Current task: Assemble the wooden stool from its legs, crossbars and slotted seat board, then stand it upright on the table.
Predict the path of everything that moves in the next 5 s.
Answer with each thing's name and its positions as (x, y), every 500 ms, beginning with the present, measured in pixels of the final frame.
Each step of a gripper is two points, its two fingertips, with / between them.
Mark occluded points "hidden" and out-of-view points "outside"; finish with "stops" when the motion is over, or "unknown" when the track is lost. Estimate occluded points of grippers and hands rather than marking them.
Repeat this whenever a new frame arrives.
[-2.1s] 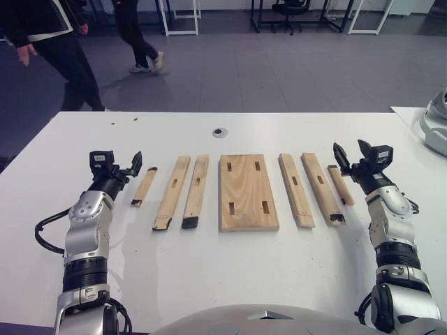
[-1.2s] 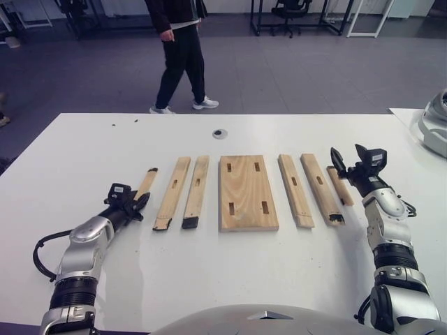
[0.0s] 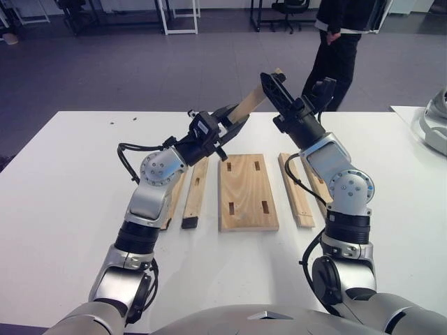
short wooden crossbar: (252, 100) (311, 154) (309, 163) (310, 163) (311, 164) (308, 166) (309, 165) (297, 148) (279, 132) (264, 143) (207, 157)
plain wooden leg: (296, 190) (295, 190) (300, 188) (301, 188) (302, 188) (303, 189) (304, 189) (284, 167) (257, 144) (241, 150) (182, 168)
left gripper: (239, 105)/(249, 115) (194, 126)/(212, 138) (162, 123)/(182, 128) (164, 124)/(183, 129) (165, 126)/(185, 131) (167, 131)/(186, 136) (168, 133)/(187, 138) (191, 125)/(204, 127) (218, 117)/(223, 115) (217, 124)/(223, 122) (161, 148)/(168, 145)
right gripper: (261, 73)/(275, 73) (317, 137)/(328, 136) (312, 147)/(323, 145) (312, 148)/(323, 146) (310, 150)/(321, 147) (299, 155)/(312, 151) (291, 185)/(310, 179) (279, 174)/(295, 164) (259, 156)/(275, 142) (247, 158)/(268, 141) (284, 190)/(296, 173)

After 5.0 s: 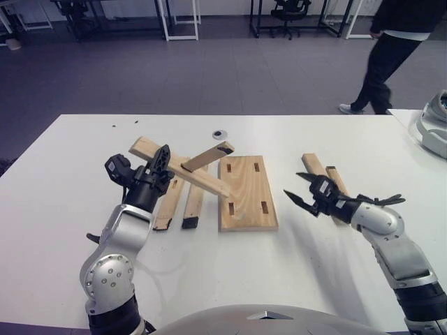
short wooden crossbar: (207, 157) (208, 168) (220, 176) (238, 183) (249, 185) (254, 188) stops
plain wooden leg: (182, 168) (181, 178) (189, 175) (204, 170) (212, 174) (215, 177) stops
wooden leg with black tip: (196, 191) (196, 191) (197, 191) (197, 191) (196, 191) (195, 191) (195, 191) (198, 190) (229, 115) (257, 59) (297, 103)
slotted wooden seat board: (247, 193) (241, 193) (238, 193) (240, 193) (247, 194) stops
left gripper: (161, 148)/(168, 145) (162, 157)/(169, 155) (174, 154)/(186, 153) (193, 147)/(213, 148) (207, 137)/(236, 135) (122, 83)/(154, 77) (177, 191)/(203, 198) (183, 200)/(198, 207) (197, 134)/(215, 147) (212, 84)/(229, 102) (192, 108)/(212, 129)
right gripper: (284, 190)/(296, 173) (268, 220)/(276, 202) (261, 220)/(269, 201) (262, 210)/(272, 193) (279, 196)/(292, 183) (302, 169)/(321, 158) (288, 170)/(306, 159) (284, 171)/(300, 161) (278, 86)/(292, 83) (279, 15)/(291, 18) (324, 56)/(337, 61)

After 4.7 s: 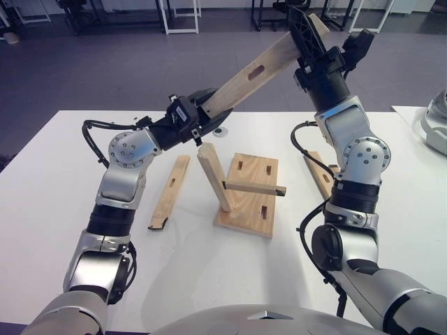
short wooden crossbar: (255, 188) (254, 188) (254, 188) (270, 185) (280, 181) (280, 178) (282, 176) (285, 176) (288, 175) (289, 175) (285, 175)
plain wooden leg: (215, 177) (215, 177) (215, 177) (233, 180) (245, 181) (245, 179) (245, 174) (250, 174) (252, 174) (254, 176) (251, 179)
wooden leg with black tip: (263, 67) (319, 127) (320, 193) (327, 181) (325, 172) (318, 168) (322, 167) (325, 168) (327, 166) (323, 164) (316, 162)
slotted wooden seat board: (248, 195) (248, 195) (248, 195) (257, 193) (262, 192) (264, 189) (267, 186) (269, 186) (270, 186) (268, 187) (262, 187)
left gripper: (218, 89)/(233, 109) (175, 121)/(198, 142) (195, 184)/(215, 211) (209, 187)/(232, 215) (220, 185)/(244, 213) (223, 175)/(247, 203) (221, 168)/(247, 194) (223, 164)/(249, 191) (198, 132)/(229, 162) (234, 130)/(257, 156) (285, 153)/(297, 173)
right gripper: (290, 7)/(302, 12) (347, 89)/(360, 94) (349, 160)/(362, 164) (345, 144)/(360, 148) (333, 134)/(347, 135) (311, 139)/(327, 138) (305, 150)/(324, 150) (313, 145)/(332, 146) (335, 117)/(352, 120) (346, 100)/(360, 104) (336, 102)/(347, 106)

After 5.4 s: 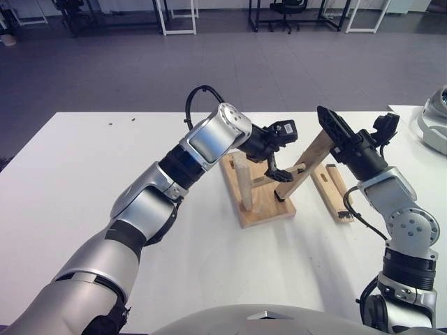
short wooden crossbar: (278, 176) (272, 176) (270, 175) (268, 175) (267, 174) (266, 177) (265, 178) (263, 182) (262, 184) (254, 186) (248, 185)
plain wooden leg: (244, 181) (236, 176) (236, 179) (235, 182) (235, 185) (233, 186) (231, 185) (225, 183) (224, 182) (214, 183) (208, 181)
wooden leg with black tip: (309, 162) (307, 162) (304, 162) (301, 161) (299, 161) (300, 165) (302, 168) (307, 178) (306, 181) (297, 185) (290, 185)
slotted wooden seat board: (256, 188) (254, 186) (250, 187) (247, 189) (243, 191) (244, 193) (246, 193) (250, 194) (250, 194) (245, 196) (242, 196)
left gripper: (283, 162)/(293, 179) (280, 162)/(290, 179) (260, 130)/(275, 152) (240, 97)/(261, 125) (220, 65)/(247, 98) (168, 163)/(187, 182) (186, 168)/(203, 186) (212, 157)/(228, 177) (259, 124)/(276, 162) (268, 147)/(277, 178) (260, 173)/(263, 189)
right gripper: (318, 106)/(328, 110) (312, 128)/(324, 128) (308, 127)/(320, 127) (305, 126)/(316, 126) (302, 126)/(312, 124) (316, 126)/(325, 125) (320, 150)/(330, 146) (289, 198)/(304, 186) (333, 167)/(342, 164) (334, 162)/(343, 162) (313, 169)/(326, 167)

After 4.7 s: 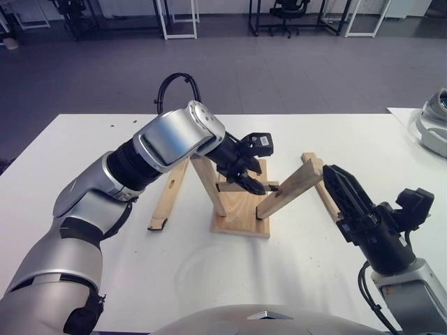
short wooden crossbar: (248, 186) (247, 184) (247, 184) (247, 184) (247, 185) (248, 185) (249, 185) (249, 172) (253, 169) stops
plain wooden leg: (208, 183) (208, 179) (208, 179) (208, 179) (208, 179) (208, 179) (210, 179) (212, 171) (217, 170) stops
wooden leg with black tip: (291, 188) (289, 183) (288, 182) (288, 182) (289, 182) (289, 182) (291, 182) (287, 166) (290, 163) stops
slotted wooden seat board: (242, 198) (241, 195) (241, 195) (241, 195) (241, 195) (241, 195) (242, 195) (240, 185) stops
wooden leg with torn black tape: (328, 188) (328, 188) (328, 188) (328, 188) (328, 188) (328, 188) (328, 188) (319, 179) stops
left gripper: (261, 171)/(265, 193) (259, 174)/(261, 186) (258, 175)/(260, 187) (260, 175)/(260, 190) (274, 144)/(275, 168) (133, 0)/(156, 6) (172, 190)/(195, 197) (192, 180)/(210, 188) (175, 158)/(193, 160) (176, 160)/(193, 162) (177, 161)/(194, 163)
right gripper: (323, 166)/(333, 165) (307, 171)/(321, 167) (308, 167)/(320, 163) (307, 173)/(318, 168) (332, 161)/(342, 158) (318, 141)/(330, 135) (287, 195)/(305, 184) (287, 156)/(305, 146) (348, 20)/(376, 20) (287, 99)/(303, 96) (249, 146)/(257, 143)

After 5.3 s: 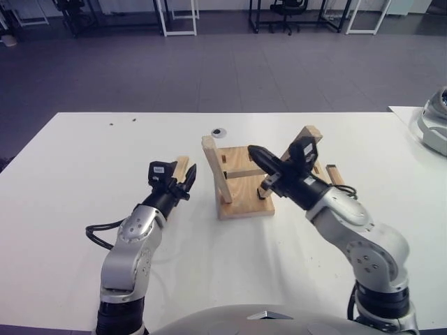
short wooden crossbar: (253, 171) (248, 172) (243, 172) (248, 172) (248, 173) (247, 173) (207, 192) (212, 181) (231, 161) (228, 150) (229, 144)
plain wooden leg: (217, 170) (213, 169) (209, 167) (213, 169) (214, 169) (213, 168) (182, 173) (203, 159) (240, 140) (256, 149) (256, 137)
wooden leg with black tip: (290, 163) (284, 164) (278, 165) (283, 165) (283, 167) (283, 166) (234, 206) (218, 198) (214, 177) (199, 143) (201, 144)
slotted wooden seat board: (242, 183) (240, 183) (237, 184) (241, 184) (241, 182) (240, 182) (229, 203) (241, 207) (261, 206) (221, 210) (237, 203)
left gripper: (177, 161)/(196, 163) (174, 153)/(195, 154) (170, 144)/(193, 144) (148, 121)/(171, 122) (205, 98)/(224, 101) (156, 88)/(173, 88) (155, 180)/(168, 190) (175, 199)/(184, 214) (196, 193)/(200, 211) (192, 168)/(205, 179) (193, 171)/(207, 181)
right gripper: (248, 147)/(254, 146) (270, 150)/(286, 136) (293, 152)/(317, 127) (310, 101)/(342, 89) (273, 100)/(298, 94) (280, 128)/(303, 123) (273, 150)/(293, 135) (273, 164)/(290, 145) (278, 177)/(291, 155) (250, 195)/(257, 173) (254, 177)/(269, 166)

